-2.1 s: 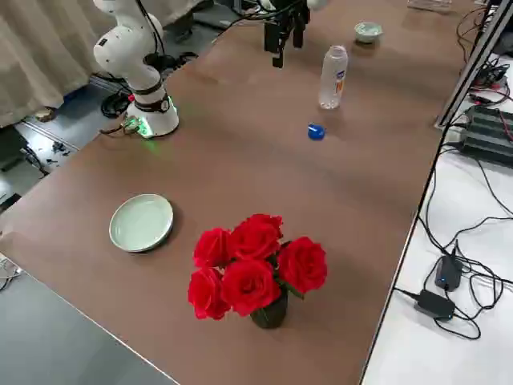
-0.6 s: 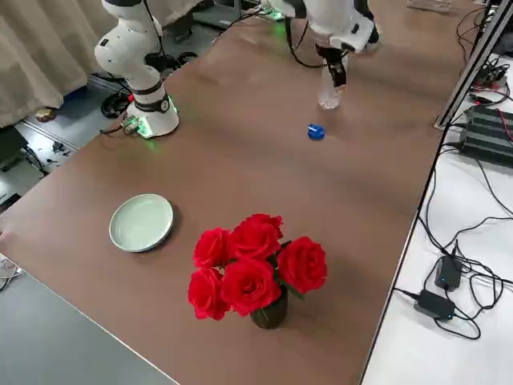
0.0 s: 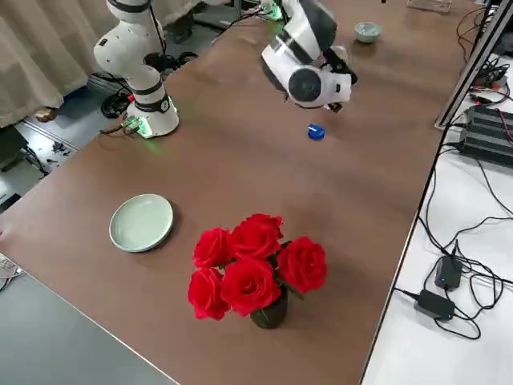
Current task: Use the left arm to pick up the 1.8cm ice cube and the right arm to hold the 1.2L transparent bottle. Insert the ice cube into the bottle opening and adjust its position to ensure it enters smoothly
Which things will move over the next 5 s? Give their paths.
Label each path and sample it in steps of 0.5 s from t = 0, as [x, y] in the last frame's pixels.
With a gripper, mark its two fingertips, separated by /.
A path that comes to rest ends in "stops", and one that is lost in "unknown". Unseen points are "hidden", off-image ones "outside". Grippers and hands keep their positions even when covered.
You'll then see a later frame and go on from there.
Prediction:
left gripper: [337, 111]/[333, 84] [338, 108]/[329, 88] [340, 106]/[325, 92] [340, 104]/[321, 95] [339, 101]/[321, 93] [340, 99]/[321, 91] [340, 97]/[322, 90] [341, 96]/[322, 89] stops
right gripper: [382, 2]/[385, 2] [379, 12]/[381, 10] [375, 22]/[378, 19] [371, 31]/[375, 27] [369, 34]/[373, 30] [368, 34]/[372, 31] [368, 34]/[372, 31] [367, 34]/[372, 31] [369, 34]/[373, 31] stops

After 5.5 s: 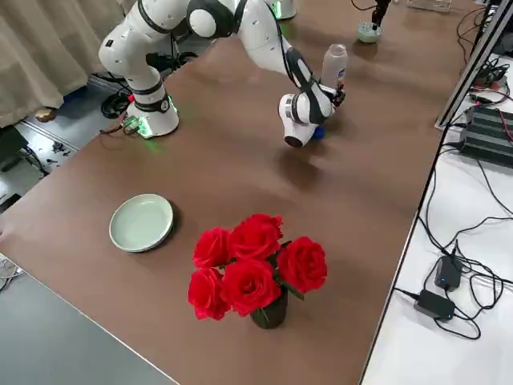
small ice cube: [374, 30] [375, 25] [378, 16] [381, 7] [378, 3] [367, 10] [358, 20] [348, 30] [343, 36] [341, 41] [340, 44]
right gripper: [374, 30]/[376, 28] [374, 24]/[377, 23] [377, 15]/[380, 15] [380, 7]/[383, 6] [377, 3]/[380, 2] [366, 10]/[368, 8] [357, 19]/[360, 18] [348, 29]/[351, 28] [343, 36]/[346, 34] [341, 40]/[344, 39] [339, 43]/[343, 42]

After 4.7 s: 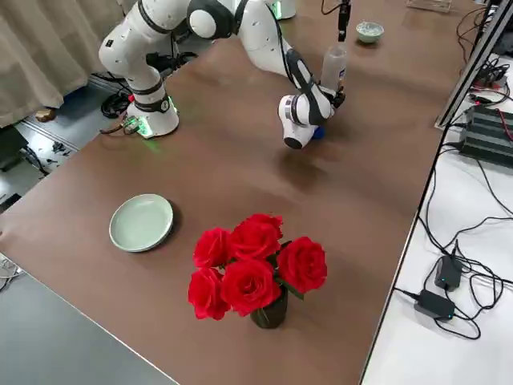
left gripper: [343, 94]/[324, 87] [343, 94]/[324, 87] [343, 95]/[324, 88] [343, 98]/[323, 90] [343, 101]/[322, 92] [341, 107]/[321, 96] [339, 116]/[321, 102] [335, 114]/[325, 96] [332, 109]/[331, 89] [328, 105]/[337, 81] [299, 96]/[309, 70]
right gripper: [340, 42]/[343, 40] [339, 44]/[342, 43] [339, 43]/[343, 42] [350, 31]/[354, 30] [360, 19]/[364, 17] outside outside outside outside outside outside

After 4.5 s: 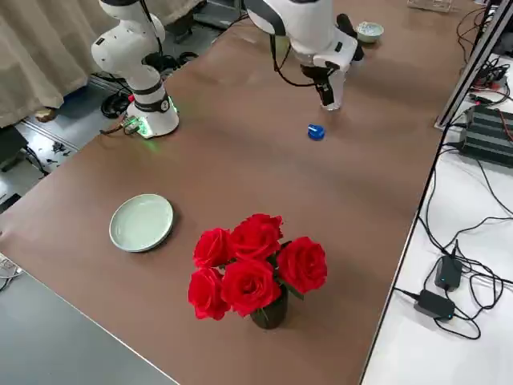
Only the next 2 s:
left gripper: [328, 105]/[337, 81] [299, 96]/[309, 70] [289, 87]/[303, 63] [283, 79]/[302, 57] [279, 71]/[301, 51]

